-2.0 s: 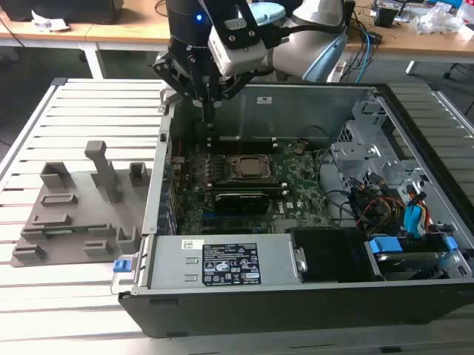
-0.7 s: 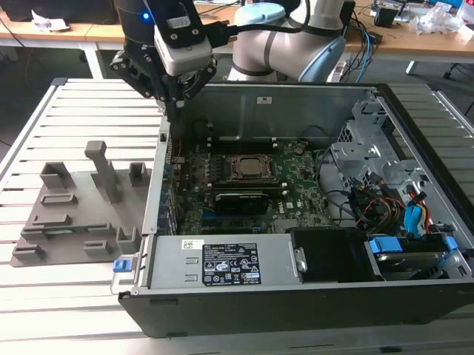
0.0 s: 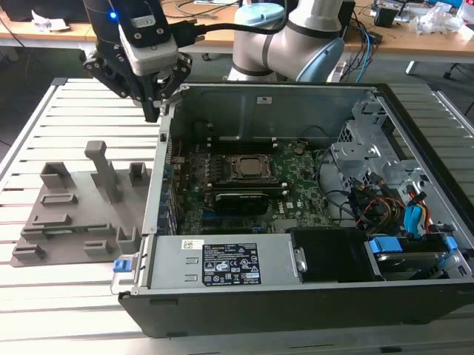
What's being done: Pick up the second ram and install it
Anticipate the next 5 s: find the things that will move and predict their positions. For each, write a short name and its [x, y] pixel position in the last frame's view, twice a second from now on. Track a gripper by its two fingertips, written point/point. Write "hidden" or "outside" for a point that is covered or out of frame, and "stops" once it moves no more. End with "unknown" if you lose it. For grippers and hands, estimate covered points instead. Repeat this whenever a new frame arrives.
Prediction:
gripper: [155, 130]/[155, 130] [140, 130]/[140, 130] [124, 131]/[124, 131] [116, 131]/[116, 131] [106, 131]/[105, 131] [94, 131]/[94, 131] [87, 132]/[87, 132] [78, 132]/[78, 132] [70, 132]/[70, 132] [59, 132]/[58, 132] [52, 132]/[52, 132]

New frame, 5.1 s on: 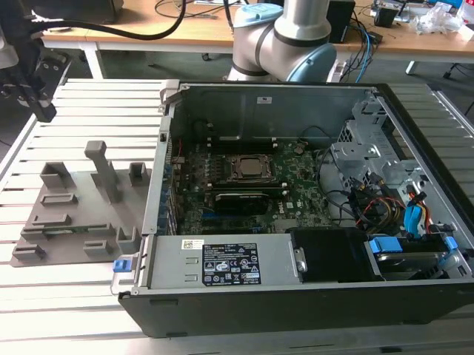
gripper: [50, 132]/[50, 132] [43, 133]/[42, 133] [33, 133]/[32, 133] [28, 133]/[28, 133] [27, 136]/[27, 136] [25, 142]/[24, 142] [24, 143]/[24, 143] [24, 143]/[24, 143] [24, 144]/[24, 144] [23, 145]/[23, 145] [23, 147]/[22, 147]

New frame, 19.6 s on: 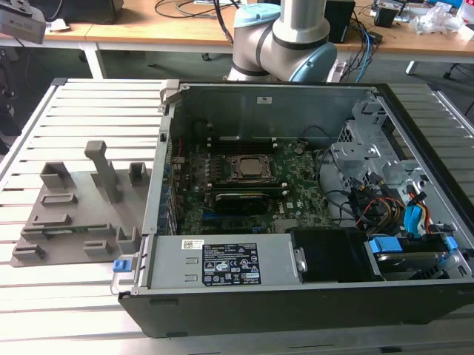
gripper: [17, 152]/[8, 166] [19, 146]/[5, 171] [23, 153]/[10, 177] [30, 157]/[18, 181] [32, 162]/[21, 186] [37, 170]/[26, 194] [40, 174]/[29, 198] [42, 178]/[32, 202] [49, 187]/[39, 211] [52, 193]/[43, 217] [56, 202]/[48, 225]

